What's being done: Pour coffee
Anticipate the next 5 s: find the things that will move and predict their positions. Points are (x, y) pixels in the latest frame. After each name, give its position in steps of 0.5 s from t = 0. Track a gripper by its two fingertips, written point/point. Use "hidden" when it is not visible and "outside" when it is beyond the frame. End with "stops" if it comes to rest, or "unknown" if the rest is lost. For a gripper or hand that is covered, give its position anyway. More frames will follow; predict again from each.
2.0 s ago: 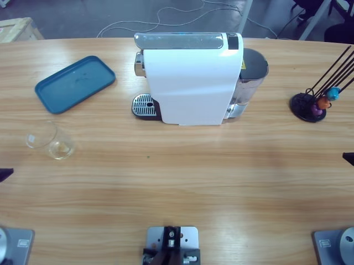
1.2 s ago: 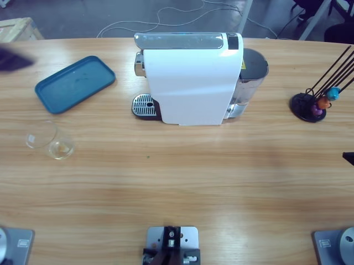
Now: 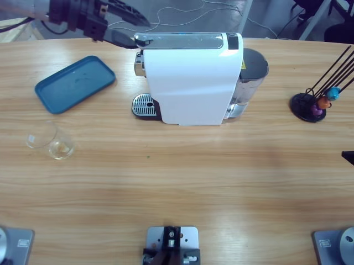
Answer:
silver coffee machine lid: (179, 41) (179, 41) (224, 20) stops
blue coffee capsule: (332, 94) (332, 94) (332, 94) (332, 94) (332, 94) (332, 94) (333, 94) (334, 94) (337, 87) (344, 68) (337, 38)
left gripper: (142, 46)/(150, 25) (142, 41)/(145, 35) outside outside (31, 87)/(1, 59) (27, 85)/(0, 58) (23, 74)/(0, 47) (12, 56)/(0, 30) (14, 58)/(0, 32) (20, 67)/(2, 41) (30, 84)/(7, 56)
right gripper: (341, 153)/(353, 124) (341, 153)/(353, 124) (340, 153)/(353, 123) outside (329, 97)/(350, 90) (321, 96)/(343, 92) (323, 96)/(340, 92) (327, 97)/(338, 91) (331, 90)/(341, 85) (338, 73)/(348, 65) (330, 47)/(344, 33)

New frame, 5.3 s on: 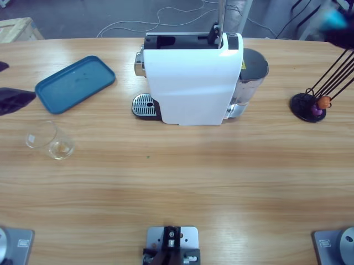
silver coffee machine lid: (222, 20) (222, 20) (222, 20) (222, 20) (222, 20) (222, 20) (219, 20) (207, 20) (183, 32) (178, 40) (179, 41)
blue coffee capsule: (334, 20) (158, 5) (155, 26) hidden hidden hidden hidden hidden hidden hidden hidden
left gripper: (36, 94)/(9, 66) (41, 104)/(13, 75) (46, 112)/(18, 83) (47, 111)/(18, 83) (47, 111)/(18, 83) (46, 109)/(16, 81) (43, 106)/(14, 79) (43, 107)/(14, 79) (44, 111)/(15, 83) (44, 111)/(14, 84) (38, 107)/(3, 81)
right gripper: (325, 31)/(341, 14) (162, 10)/(163, 0) (161, 35)/(161, 22) (156, 37)/(156, 23) (152, 39)/(151, 25) (196, 37)/(205, 20) (267, 33)/(290, 11) outside (146, 30)/(147, 23) (145, 38)/(146, 32) (173, 28)/(177, 16)

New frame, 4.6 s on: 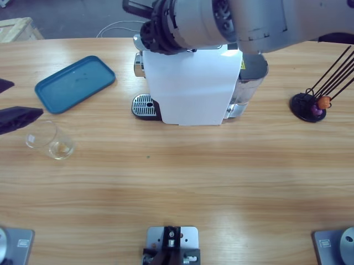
clear glass cup: (50, 140) (50, 140) (50, 140) (50, 140) (50, 140) (53, 140) (48, 139) (59, 121) (70, 102) (113, 93) (135, 92)
left gripper: (44, 111)/(14, 84) (36, 106)/(0, 80) (45, 116)/(6, 98) (54, 127)/(11, 116) (64, 135)/(19, 131) (67, 137)/(28, 132) (63, 136)/(31, 131) (71, 125)/(42, 106) (79, 114)/(53, 81) (117, 103)/(105, 73) (138, 101)/(132, 72)
right gripper: (145, 40)/(145, 34) (180, 25)/(185, 12) (210, 59)/(227, 43) (241, 94)/(269, 73) (268, 122)/(306, 98) (287, 132)/(324, 106) (287, 140)/(324, 113) outside outside outside outside

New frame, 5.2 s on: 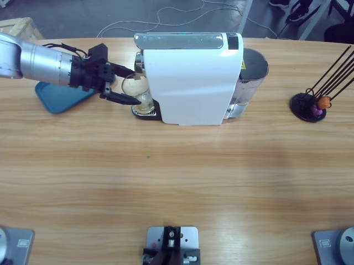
left gripper: (142, 103)/(136, 73) (143, 102)/(137, 70) (118, 94)/(103, 67) (101, 88)/(76, 59) (101, 97)/(77, 68) (101, 100)/(78, 72) stops
right gripper: outside outside outside outside (239, 2)/(241, 0) (235, 15)/(237, 12) (233, 24)/(235, 21) (233, 31)/(234, 28) (231, 34)/(233, 31) (231, 26)/(233, 22) (232, 14)/(242, 10)

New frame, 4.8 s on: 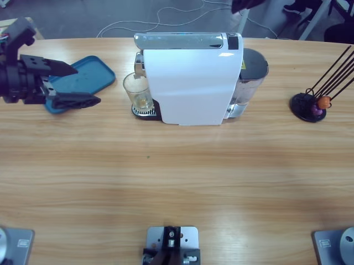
left gripper: (101, 100)/(79, 72) (102, 99)/(79, 71) (103, 98)/(80, 70) (102, 104)/(79, 75) (100, 109)/(77, 79) (95, 112)/(72, 79) (88, 119)/(66, 86) (83, 122)/(61, 88) (82, 121)/(60, 88) (82, 123)/(60, 90) (82, 126)/(60, 92)
right gripper: (232, 13)/(234, 9) (231, 16)/(254, 10) (230, 19)/(275, 12) (232, 21)/(279, 14) (252, 42)/(296, 32) (324, 128)/(353, 99) (321, 143)/(352, 112) (317, 139)/(349, 110) (315, 140)/(347, 111) (314, 138)/(346, 110) (314, 137)/(345, 110)

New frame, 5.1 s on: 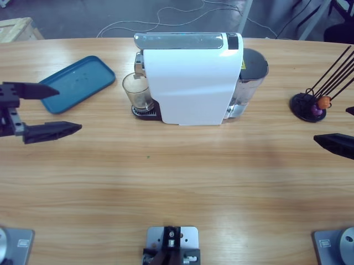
clear glass cup: (139, 92) (139, 92) (139, 92) (139, 92) (139, 92) (139, 92) (139, 92) (138, 90) (134, 91) (68, 67) (66, 72)
left gripper: (82, 126)/(60, 93) (83, 131)/(61, 98) (94, 108)/(77, 78) (124, 105)/(118, 76) (134, 103)/(127, 74) (141, 101)/(133, 72) (145, 100)/(136, 72) (147, 98)/(139, 72) (142, 98)/(133, 72) (80, 70)/(58, 51) (78, 72)/(56, 59)
right gripper: (314, 137)/(345, 110) (314, 137)/(345, 110) (301, 139)/(334, 113) (285, 147)/(318, 120) (279, 151)/(309, 124) (278, 153)/(308, 125) stops

